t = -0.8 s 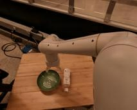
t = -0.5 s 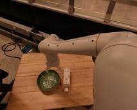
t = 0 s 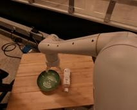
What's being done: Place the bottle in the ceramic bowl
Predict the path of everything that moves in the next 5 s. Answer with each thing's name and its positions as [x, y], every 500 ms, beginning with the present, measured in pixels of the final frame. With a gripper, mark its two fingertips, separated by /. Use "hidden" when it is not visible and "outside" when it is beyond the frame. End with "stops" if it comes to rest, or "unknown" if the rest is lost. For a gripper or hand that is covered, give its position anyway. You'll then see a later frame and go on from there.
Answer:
robot's right gripper: [48, 72]/[61, 71] [48, 72]/[61, 71] [48, 72]/[61, 71] [52, 71]/[65, 70] [61, 72]/[73, 71] [61, 72]/[73, 71] [63, 74]/[75, 74] [63, 76]/[74, 77] [62, 76]/[74, 77] [62, 77]/[73, 78] [63, 78]/[74, 79]

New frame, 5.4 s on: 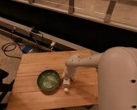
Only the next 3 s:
small bottle with white label: [67, 80] [68, 80] [65, 78] [59, 75] [55, 74] [54, 74] [54, 74]
robot's right gripper: [63, 79]/[73, 80] [67, 80]/[70, 80] [68, 75]/[69, 75] [60, 70]/[61, 70] [52, 73]/[54, 73] [48, 74]/[58, 73] [46, 74]/[60, 72]

